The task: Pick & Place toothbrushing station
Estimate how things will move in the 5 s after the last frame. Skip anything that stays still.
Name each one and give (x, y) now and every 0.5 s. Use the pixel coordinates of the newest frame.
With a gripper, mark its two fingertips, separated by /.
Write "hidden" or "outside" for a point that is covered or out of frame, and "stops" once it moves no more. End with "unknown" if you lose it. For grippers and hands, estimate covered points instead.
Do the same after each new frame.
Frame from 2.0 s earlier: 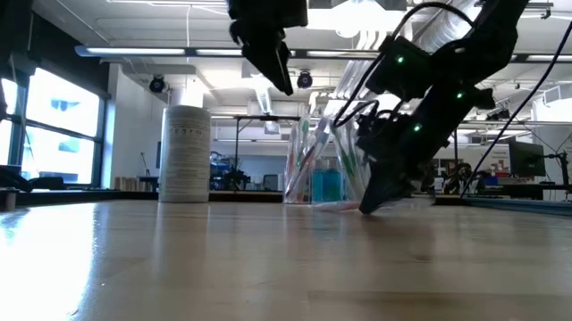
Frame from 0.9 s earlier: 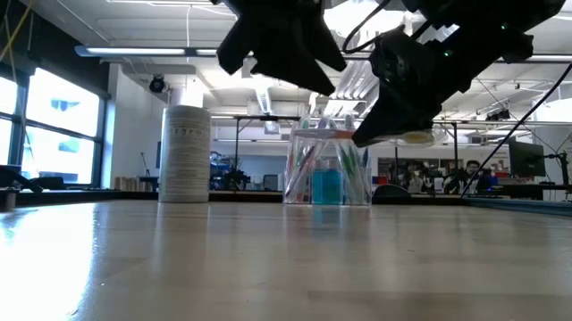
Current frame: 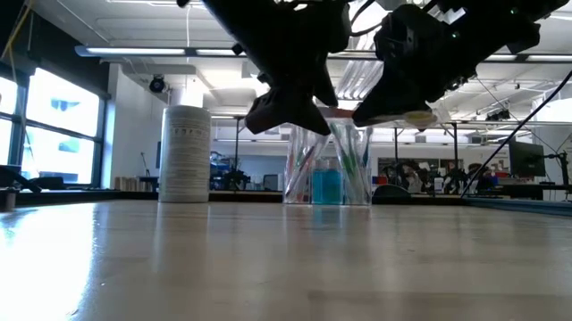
pink wrapped toothbrush: (363, 115) (365, 116) (322, 133) (312, 65) (296, 40) (290, 24) (296, 21) (305, 26) (312, 40) (355, 61) (382, 80)
robot's left gripper: (336, 106)/(328, 132) (333, 118)/(332, 121) (305, 130)/(304, 131) (284, 83)/(284, 83) (296, 53)/(296, 52) (289, 22)/(289, 20) (313, 33)/(313, 31) (316, 33)/(315, 32) (316, 52)/(314, 47) (316, 55)/(310, 34) (304, 97)/(298, 79)
robot's right gripper: (356, 122)/(356, 123) (355, 120)/(356, 124) (372, 75)/(372, 89) (407, 74)/(404, 87) (387, 52)/(376, 72) (331, 11)/(330, 31) outside/(323, 12) outside/(323, 0) (322, 6)/(321, 7) (350, 61)/(350, 62) (392, 68)/(392, 68)

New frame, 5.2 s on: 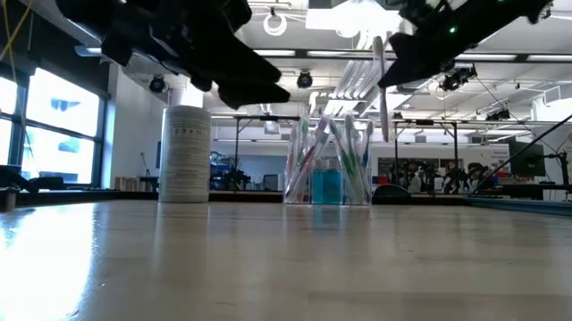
pink wrapped toothbrush: (382, 88) (358, 116) (355, 151) (354, 159) stops
robot's left gripper: (291, 97)/(281, 77) (257, 104)/(246, 90) (220, 138)/(202, 124) (214, 139)/(195, 122) (215, 140)/(197, 124) (186, 76)/(151, 59) (54, 49)/outside outside outside outside outside
robot's right gripper: (382, 83)/(382, 83) (356, 112)/(357, 112) (352, 151)/(353, 151) (350, 158)/(355, 159) (353, 130)/(364, 133) (363, 80)/(370, 88) (367, 37)/(367, 54) (380, 7)/(376, 31) outside/(391, 17) outside/(389, 23) outside/(395, 15)

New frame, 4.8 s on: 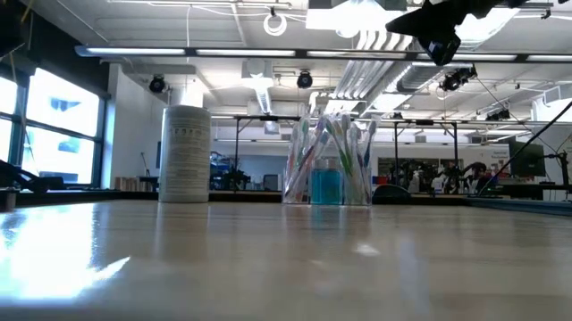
purple wrapped toothbrush: hidden (241, 2) (384, 95) (371, 110) (369, 113) (365, 120) (379, 98) (397, 65) (421, 8) (412, 12) (409, 16)
robot's left gripper: outside (167, 21)/(164, 22) (277, 59)/(276, 61) (291, 72)/(290, 73) (296, 67)/(295, 68) (308, 62)/(296, 73) (306, 20)/(285, 43) outside outside outside outside
robot's right gripper: outside/(388, 28) outside (376, 22)/(357, 69) (340, 88)/(335, 116) (353, 120)/(349, 134) (352, 131)/(351, 134) (354, 138)/(352, 141) (374, 36)/(370, 42) outside outside outside

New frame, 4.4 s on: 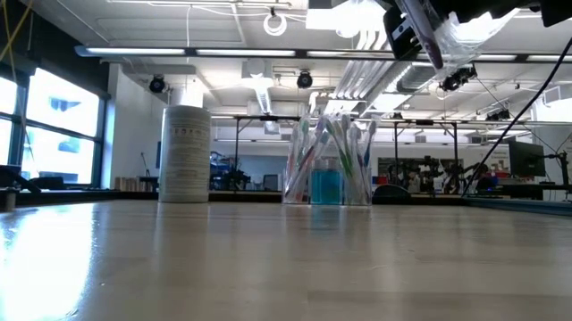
purple wrapped toothbrush: (413, 11) (409, 15) (406, 19) (388, 27) (313, 49) (295, 98) (292, 142) (292, 158) stops
robot's left gripper: outside outside outside outside (298, 11)/(298, 11) (289, 86)/(289, 85) (294, 124)/(294, 124) (296, 143)/(297, 142) (297, 134)/(305, 132) (284, 104)/(293, 101) (230, 115)/(237, 117)
robot's right gripper: outside outside outside outside/(370, 31) outside/(391, 13) outside/(392, 20) outside/(392, 21) outside/(394, 26) (408, 7)/(396, 33) (415, 6)/(403, 30) (446, 50)/(444, 54)

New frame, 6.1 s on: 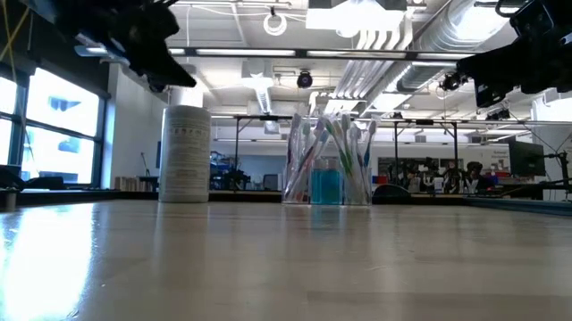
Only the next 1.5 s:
robot's left gripper: (198, 83)/(198, 83) (175, 100)/(175, 100) (165, 124)/(165, 124) (158, 118)/(158, 118)
robot's right gripper: (459, 67)/(459, 67) (458, 73)/(458, 73) (449, 90)/(449, 91) (444, 92)/(443, 92)

